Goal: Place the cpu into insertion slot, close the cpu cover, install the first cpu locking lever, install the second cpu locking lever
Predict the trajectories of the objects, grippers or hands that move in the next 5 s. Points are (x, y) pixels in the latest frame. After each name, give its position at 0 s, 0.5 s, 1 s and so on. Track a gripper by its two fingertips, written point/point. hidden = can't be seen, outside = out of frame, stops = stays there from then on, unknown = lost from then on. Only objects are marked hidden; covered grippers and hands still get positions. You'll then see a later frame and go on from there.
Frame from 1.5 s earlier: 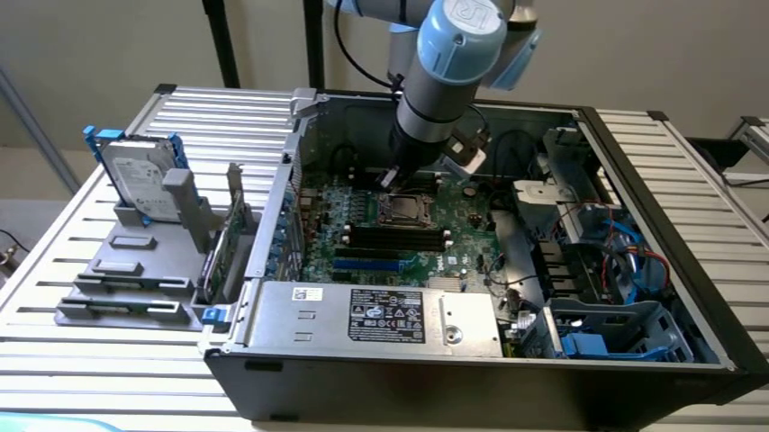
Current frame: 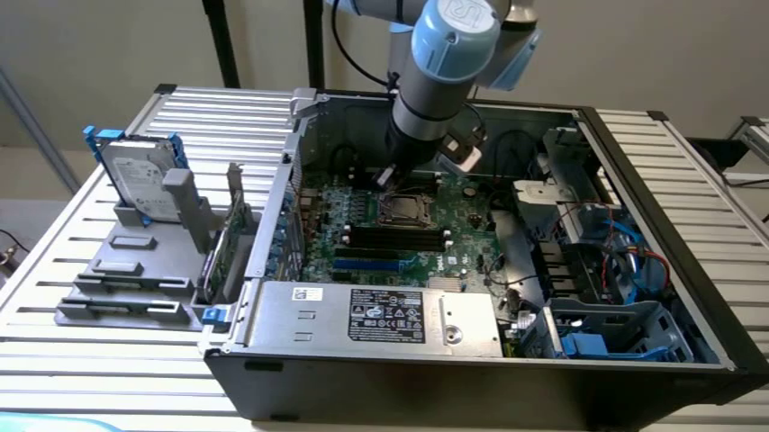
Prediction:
gripper: (394, 189)/(394, 189) (394, 189)/(394, 189) (396, 189)/(396, 189) (399, 190)/(399, 189) (401, 190)/(401, 190) (402, 190)/(402, 190) (403, 191)/(403, 190) (404, 191)/(404, 191) stops

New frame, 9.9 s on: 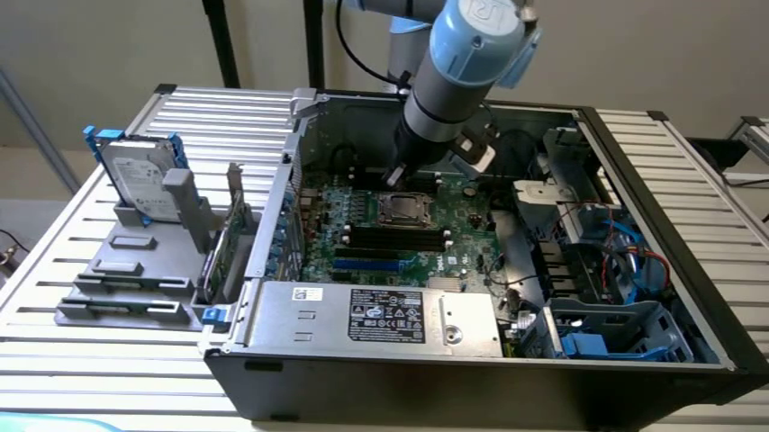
gripper: (399, 185)/(399, 185) (395, 183)/(395, 183) (395, 183)/(395, 183) (395, 183)/(395, 183) (395, 184)/(395, 183) (395, 184)/(395, 184) (395, 186)/(395, 186) (395, 191)/(395, 190) (395, 197)/(395, 197) (394, 202)/(394, 201) (393, 204)/(393, 204)

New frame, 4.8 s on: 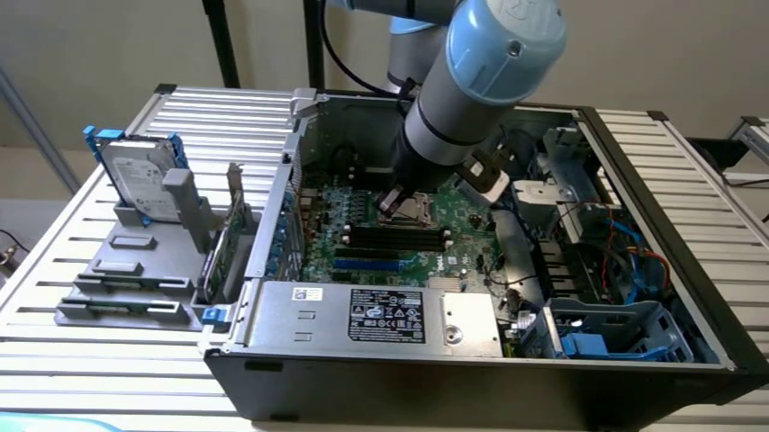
gripper: (394, 204)/(394, 203) (392, 205)/(392, 205) (386, 208)/(387, 208) (384, 211)/(385, 211) (382, 212)/(382, 212) (380, 213)/(380, 213) (378, 213)/(378, 213) stops

